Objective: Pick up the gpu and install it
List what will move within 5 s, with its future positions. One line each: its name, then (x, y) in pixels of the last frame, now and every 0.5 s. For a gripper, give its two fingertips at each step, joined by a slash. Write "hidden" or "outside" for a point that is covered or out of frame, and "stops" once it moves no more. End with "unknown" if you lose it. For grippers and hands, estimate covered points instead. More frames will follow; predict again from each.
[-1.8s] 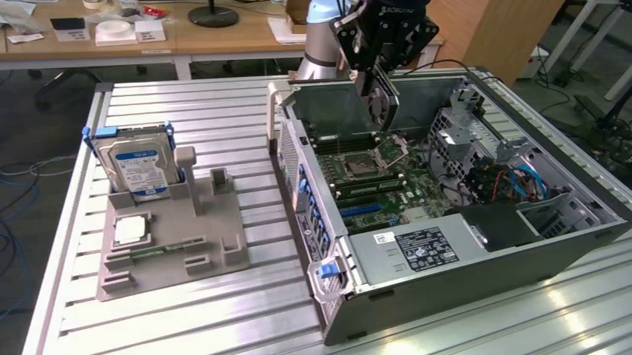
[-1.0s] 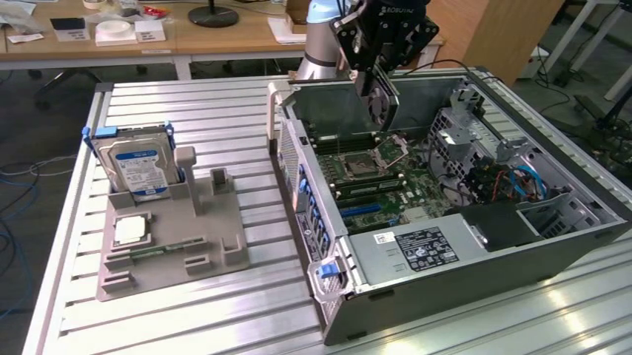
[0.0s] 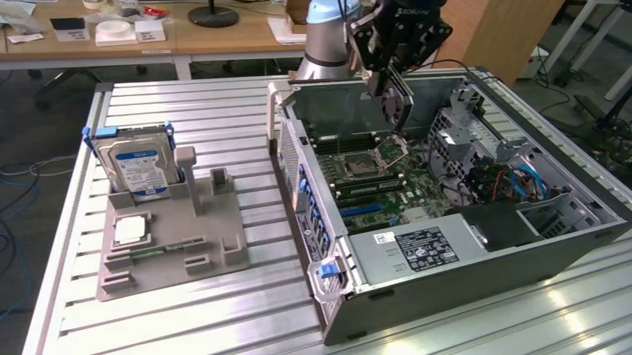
graphics card: (389, 95) (397, 95) (404, 95) (411, 95) (418, 95) stops
gripper: (384, 92)/(372, 93) (391, 92)/(380, 94) (400, 93)/(389, 94) (408, 94)/(397, 95) (414, 96)/(403, 97) (420, 96)/(409, 97) stops

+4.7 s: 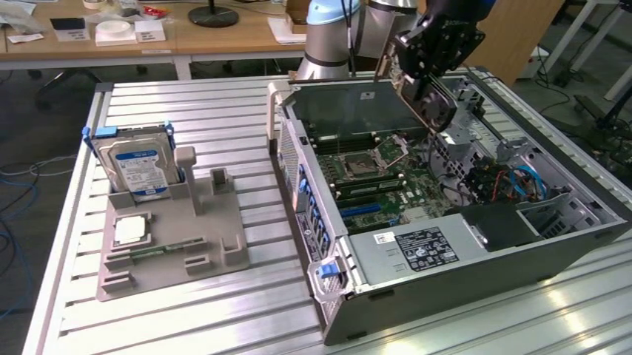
graphics card: (422, 94) (420, 93) (419, 91) (417, 90) (415, 90) (413, 89) (411, 89) stops

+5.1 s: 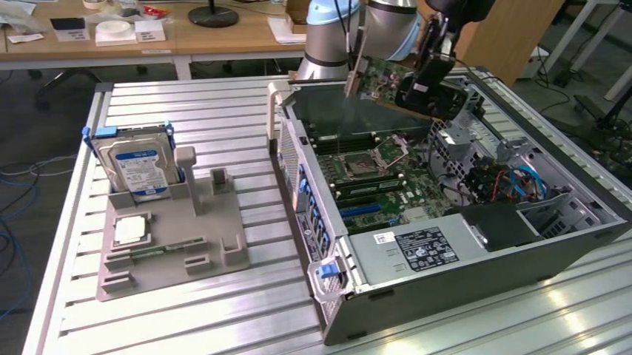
graphics card: (406, 87) (406, 84) (408, 82) (412, 82) (411, 83) (411, 85) (411, 87) (410, 91) (409, 95) (407, 99) (406, 104)
gripper: (411, 96)/(411, 103) (410, 94)/(410, 101) (411, 89)/(411, 96) (414, 88)/(414, 96) (417, 89)/(417, 97) (417, 91)/(418, 99) (417, 93)/(418, 101) (414, 97)/(416, 105) (413, 103)/(415, 111) (411, 106)/(414, 114) (411, 110)/(414, 118)

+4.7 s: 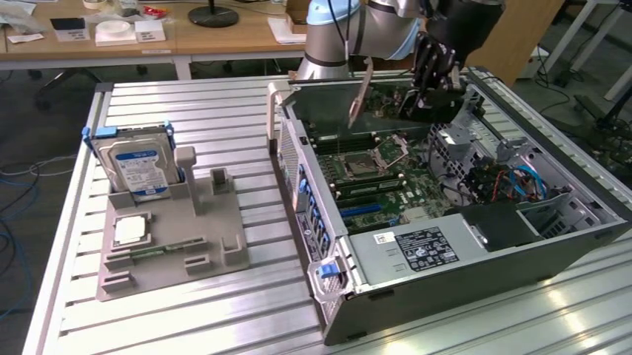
graphics card: (407, 101) (405, 106) (404, 110) (406, 115) (407, 119) (403, 125) (398, 130) (392, 135) (387, 141) (383, 146) (380, 152)
gripper: (411, 108)/(414, 116) (410, 111)/(414, 119) (407, 115)/(412, 124) (408, 118)/(413, 126) (413, 123)/(418, 131) (409, 127)/(414, 135) (398, 132)/(403, 139) (391, 137)/(396, 145) (391, 144)/(395, 152) (388, 150)/(393, 159) (385, 156)/(389, 164)

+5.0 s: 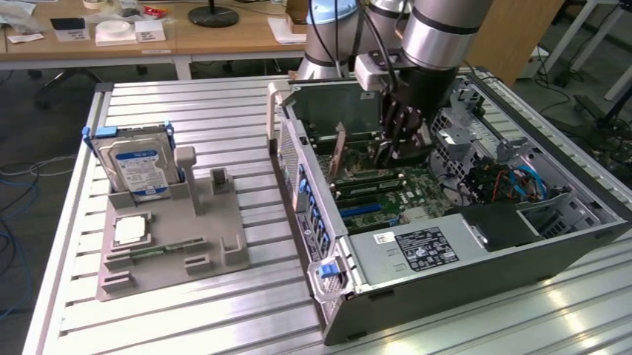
graphics card: (380, 152) (379, 154) (378, 157) (377, 160) (376, 162) (373, 164) (373, 167) (371, 172) (369, 177) (368, 180) (366, 184)
gripper: (385, 156)/(389, 164) (384, 161)/(388, 170) (382, 165)/(386, 174) (382, 166)/(386, 174) (382, 167)/(386, 175) (379, 169)/(383, 177) (379, 173)/(383, 181) (377, 175)/(381, 183) (376, 178)/(380, 187) (373, 182)/(377, 190) (371, 186)/(375, 194)

